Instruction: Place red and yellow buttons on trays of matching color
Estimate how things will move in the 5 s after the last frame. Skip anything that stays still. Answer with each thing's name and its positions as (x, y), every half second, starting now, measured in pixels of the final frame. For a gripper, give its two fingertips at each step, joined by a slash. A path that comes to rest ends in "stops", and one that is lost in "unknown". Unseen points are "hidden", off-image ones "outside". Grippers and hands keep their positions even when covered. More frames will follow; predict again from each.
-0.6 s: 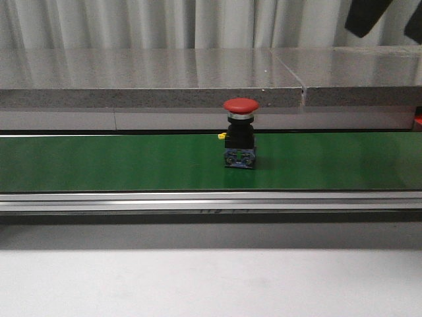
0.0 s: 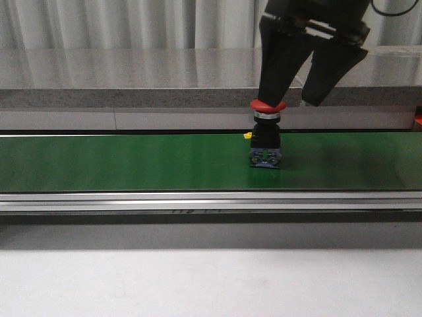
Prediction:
red mushroom push button: (266, 133) (309, 96) (352, 60) hidden hidden hidden hidden hidden hidden hidden hidden
robot's right gripper: (285, 102)/(319, 102) (279, 122)/(297, 121) (331, 48)/(354, 51) outside outside outside outside outside outside outside outside

